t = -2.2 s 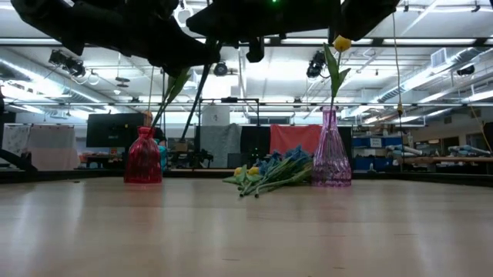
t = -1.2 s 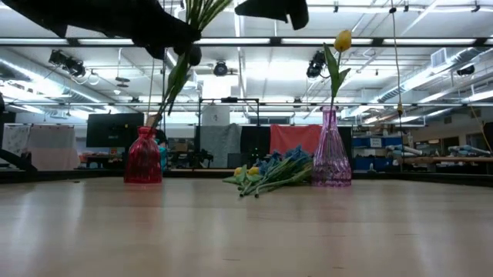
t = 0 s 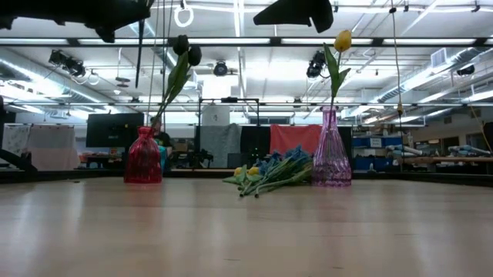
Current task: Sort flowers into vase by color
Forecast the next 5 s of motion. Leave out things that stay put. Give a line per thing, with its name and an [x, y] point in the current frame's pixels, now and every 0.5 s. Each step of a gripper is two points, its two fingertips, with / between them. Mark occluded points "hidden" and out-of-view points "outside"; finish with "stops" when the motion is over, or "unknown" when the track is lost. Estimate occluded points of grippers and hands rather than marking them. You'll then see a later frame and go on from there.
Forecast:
blue flower bunch: [143, 6] [136, 11] [147, 32] [160, 66] [160, 74] [160, 83] [160, 91] [161, 95] [163, 99] [166, 101] [166, 100]
robot's left gripper: [150, 13]/[150, 11] [140, 32]/[141, 31] [148, 54]/[149, 53] [162, 81]/[163, 81] [160, 101]/[161, 101] [155, 112]/[156, 111] [158, 111]/[159, 110] [159, 110]/[159, 109] [158, 122]/[159, 121] [157, 123]/[160, 120] [157, 116]/[160, 114]

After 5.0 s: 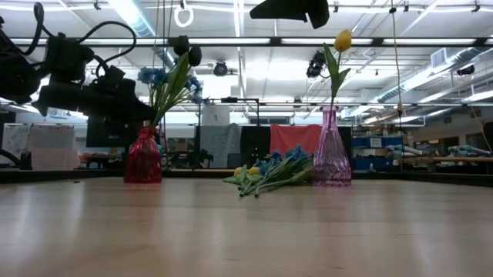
robot's left gripper: [157, 116]/[160, 114] [159, 122]/[162, 119] [159, 126]/[162, 124] [157, 117]/[160, 115] [155, 115]/[158, 113] [142, 102]/[146, 101] [140, 91]/[144, 89] [141, 91]/[144, 87] [134, 86]/[135, 82] [136, 68]/[134, 60] [146, 85]/[141, 78]
robot's right gripper: outside/[252, 14] outside/[252, 15] outside/[253, 24] [234, 0]/[252, 26] [234, 0]/[252, 26] [235, 5]/[253, 29] [237, 0]/[255, 26] [240, 7]/[258, 29] stops

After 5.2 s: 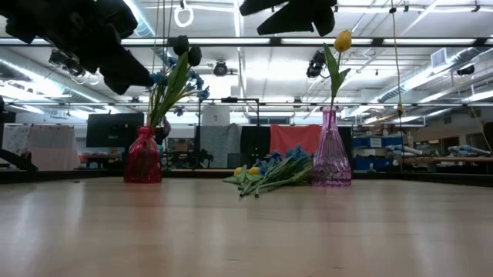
blue flower bunch: [279, 168] [279, 168] [279, 168] [279, 168] [279, 168] [279, 168] [279, 168] [278, 169] [275, 170] [273, 171] [268, 172]
yellow tulip: [251, 179] [251, 179] [251, 179] [251, 179] [251, 179] [251, 179] [251, 179] [250, 180] [247, 181] [245, 181] [241, 182]
robot's left gripper: [153, 83]/[148, 75] [178, 97]/[174, 89] [186, 96]/[182, 88] [198, 105]/[199, 98] [216, 115]/[220, 111] [237, 136]/[244, 131] [273, 153]/[279, 151] [265, 165]/[280, 164] [259, 172]/[275, 173] [246, 181]/[259, 185] [246, 182]/[257, 185]
robot's right gripper: [243, 12]/[259, 31] [256, 30]/[269, 40] [252, 68]/[263, 77] [292, 54]/[298, 65] [311, 38]/[308, 53] [320, 32]/[315, 48] [341, 38]/[331, 54] [348, 48]/[337, 63] [349, 46]/[337, 61] [350, 47]/[339, 62] [351, 50]/[339, 65]

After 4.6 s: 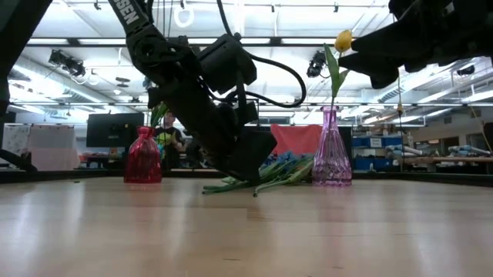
blue flower bunch: [273, 172] [267, 172] [271, 151] [261, 110] [246, 70] [235, 55] [245, 34] [263, 32] [278, 41] stops
yellow tulip: [234, 181] [230, 181] [218, 179] stops
yellow tulip: [244, 182] [240, 182] [230, 179] stops
robot's left gripper: [246, 182]/[259, 185] [247, 182]/[255, 185] [248, 153]/[250, 153] [234, 108]/[236, 108] [229, 64]/[231, 64] [212, 65]/[214, 65] [223, 42]/[224, 41] [243, 28]/[244, 25] [270, 51]/[271, 48] [283, 49]/[284, 46] [270, 47]/[272, 46]
robot's right gripper: [351, 47]/[339, 63] [351, 50]/[339, 65] [351, 52]/[339, 66] [351, 50]/[339, 65] [352, 50]/[340, 66] [352, 51]/[340, 67] [329, 40]/[318, 62] [306, 27]/[294, 55] [279, 3]/[272, 34] [276, 13]/[273, 34] [274, 28]/[274, 45]

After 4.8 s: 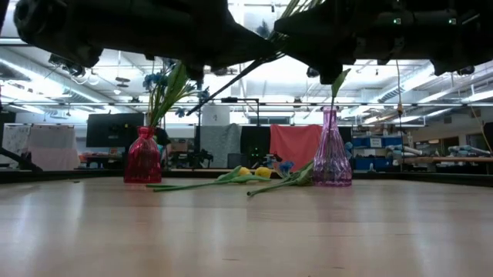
blue flower bunch: [280, 40] [285, 43] [287, 42] [288, 45] [290, 48] [291, 51] [290, 49] [290, 48] [288, 48] [286, 48] [267, 32]
robot's left gripper: [272, 49]/[274, 47] [278, 48]/[280, 46] [280, 49]/[281, 47] [275, 49]/[280, 43] [266, 61]/[276, 51] [266, 75]/[283, 64] [272, 89]/[287, 79] [279, 88]/[287, 83] [284, 83]/[285, 82] [282, 84]/[284, 83] [263, 72]/[265, 72]
robot's right gripper: [274, 29]/[274, 46] [279, 4]/[274, 24] [278, 9]/[274, 23] [275, 24]/[274, 30] [274, 35]/[274, 40] [273, 45]/[272, 49] [273, 43]/[272, 47] [273, 36]/[273, 41] [274, 33]/[273, 41] [278, 28]/[275, 50] [303, 51]/[299, 71]

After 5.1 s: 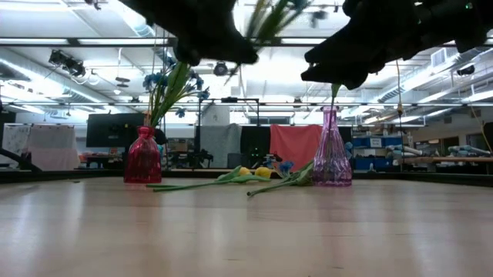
blue flower bunch: [262, 28] [208, 8] [156, 9] [139, 28] [145, 46] [151, 57] [157, 67] [162, 82] [165, 91] stops
robot's left gripper: [255, 61]/[257, 60] [206, 14]/[208, 13] [165, 27]/[166, 26] [144, 55]/[145, 55] [151, 77]/[152, 77] [156, 85]/[157, 85] [160, 94]/[161, 93] [163, 114]/[164, 113] [161, 125]/[163, 125] [162, 127]/[168, 126] [162, 132]/[167, 130]
robot's right gripper: [305, 59]/[302, 77] [306, 63]/[303, 80] [306, 63]/[303, 80] [304, 63]/[302, 79] [299, 39]/[298, 53] [302, 48]/[302, 60] [301, 51]/[301, 61] [302, 54]/[302, 64] [302, 55]/[302, 66] [311, 84]/[311, 91] [310, 85]/[311, 92]

